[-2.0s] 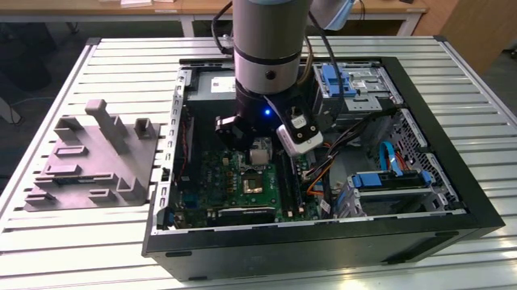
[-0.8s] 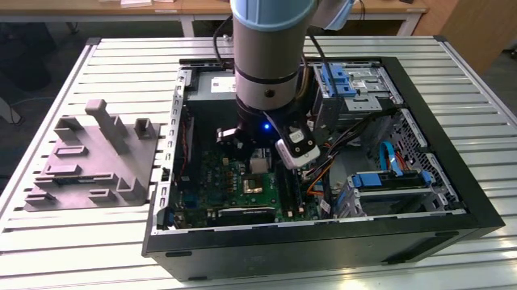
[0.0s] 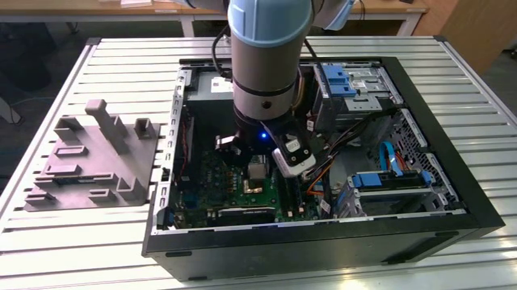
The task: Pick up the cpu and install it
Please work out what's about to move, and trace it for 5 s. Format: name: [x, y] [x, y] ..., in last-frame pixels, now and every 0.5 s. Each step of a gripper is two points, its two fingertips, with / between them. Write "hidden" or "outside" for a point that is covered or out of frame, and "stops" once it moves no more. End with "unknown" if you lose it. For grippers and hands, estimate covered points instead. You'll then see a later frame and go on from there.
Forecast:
square silver CPU chip: [257, 171] [256, 172] [256, 174] [254, 177] [253, 179] [252, 180] stops
gripper: [270, 176]/[250, 177] [270, 177]/[250, 178] [268, 179]/[248, 180] [267, 181]/[248, 183] [267, 183]/[247, 185] [265, 185]/[246, 186] stops

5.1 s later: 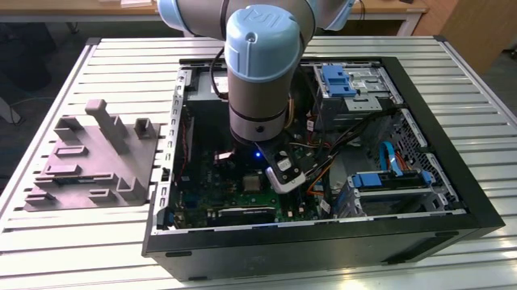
gripper: [267, 187]/[245, 188] [267, 187]/[244, 188] [267, 186]/[245, 188] [267, 186]/[245, 188] [265, 186]/[247, 187] [265, 186]/[247, 187] [268, 185]/[243, 187] [269, 180]/[243, 182] [264, 179]/[248, 180] [259, 179]/[252, 180] [256, 180]/[256, 180]

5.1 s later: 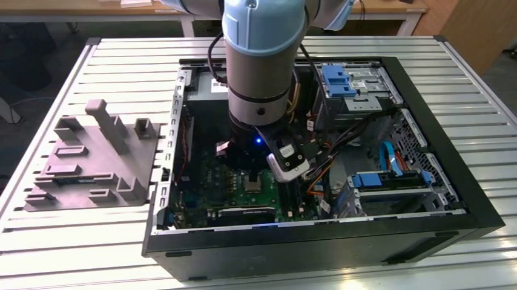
gripper: [256, 180]/[256, 180] [256, 180]/[256, 180] [256, 180]/[256, 180] [256, 179]/[256, 179] [256, 177]/[256, 177] [256, 174]/[256, 174] [256, 174]/[256, 174] [256, 174]/[256, 174] [256, 169]/[255, 169] stops

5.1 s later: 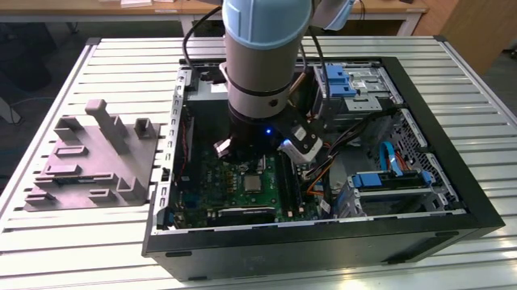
gripper: [254, 167]/[254, 168] [254, 163]/[254, 163] [260, 163]/[259, 164] [263, 164]/[263, 164] [262, 165]/[262, 165] [264, 164]/[264, 165] [269, 163]/[268, 163] stops

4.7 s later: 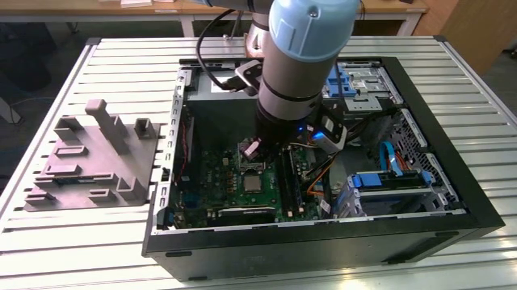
gripper: [271, 161]/[270, 161] [272, 159]/[272, 159] [273, 154]/[272, 154] [272, 153]/[272, 153] [273, 152]/[273, 153] [273, 149]/[273, 150] [273, 147]/[273, 147] stops

